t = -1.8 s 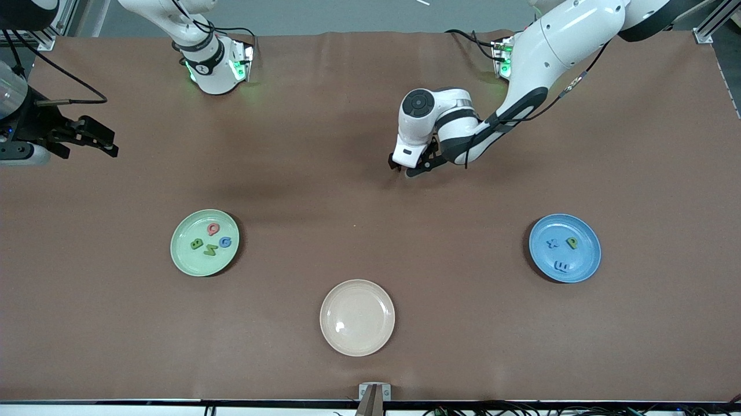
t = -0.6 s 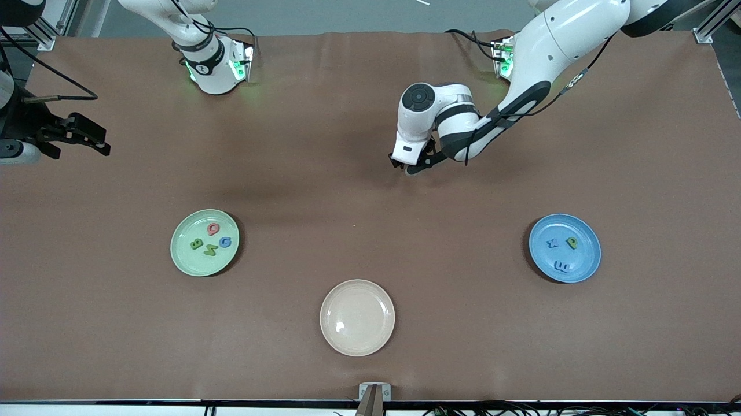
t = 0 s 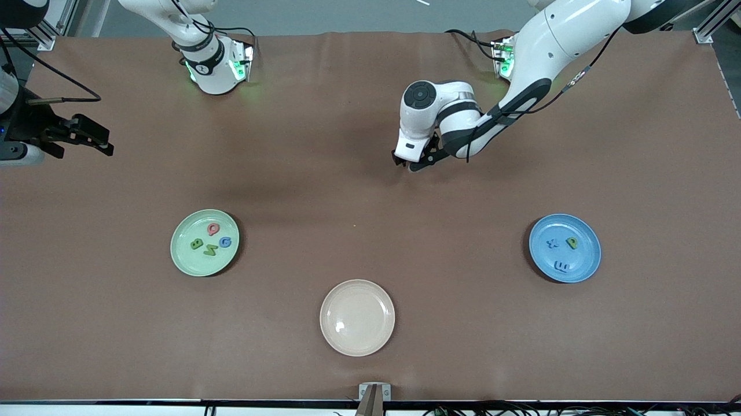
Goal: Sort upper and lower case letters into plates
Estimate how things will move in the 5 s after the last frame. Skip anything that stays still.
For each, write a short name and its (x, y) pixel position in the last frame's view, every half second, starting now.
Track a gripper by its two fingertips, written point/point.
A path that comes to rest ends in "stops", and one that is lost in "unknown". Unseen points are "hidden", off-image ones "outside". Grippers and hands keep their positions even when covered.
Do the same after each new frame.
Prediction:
robot's left gripper: (403, 164)/(423, 154) (406, 163)/(422, 155) (408, 162)/(419, 157) (408, 162)/(416, 159) (409, 163)/(416, 160) (417, 172)/(425, 169) (444, 176)/(453, 174) (499, 191)/(510, 192) (566, 211)/(576, 214) (579, 239)/(588, 243) (558, 251)/(567, 255)

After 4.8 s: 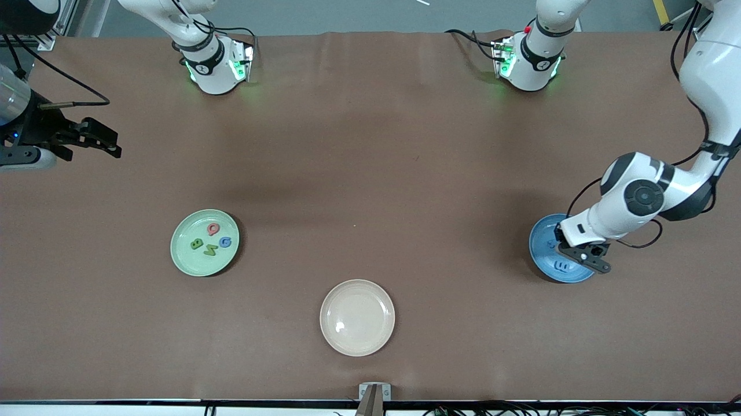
robot's left gripper: (563, 247)/(571, 251) (563, 256)/(572, 260) (564, 259)/(573, 263) (564, 263)/(573, 267) (563, 261)/(595, 273) (586, 241)/(627, 251) (603, 220)/(648, 229) (627, 196)/(674, 201) (655, 188)/(707, 191) (655, 179)/(706, 181) (654, 174)/(705, 176)

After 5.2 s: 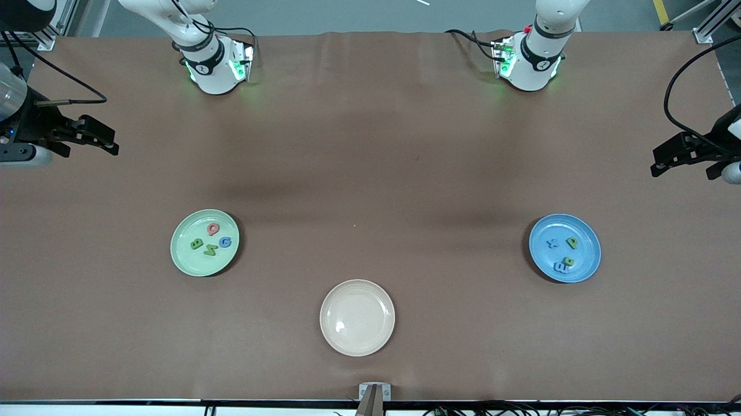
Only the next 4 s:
robot's left gripper: (654, 174)/(705, 176) (651, 173)/(703, 176) (649, 173)/(701, 176) (643, 174)/(695, 178) (635, 174)/(686, 177) (637, 173)/(689, 176) (641, 172)/(692, 175) (642, 168)/(693, 171) (645, 168)/(697, 171)
robot's right gripper: (72, 153)/(116, 151) (71, 153)/(116, 151) (72, 153)/(116, 151) (72, 154)/(117, 152) (71, 156)/(116, 154) (71, 156)/(116, 154) (70, 156)/(115, 154) (58, 155)/(105, 153) (57, 158)/(104, 157)

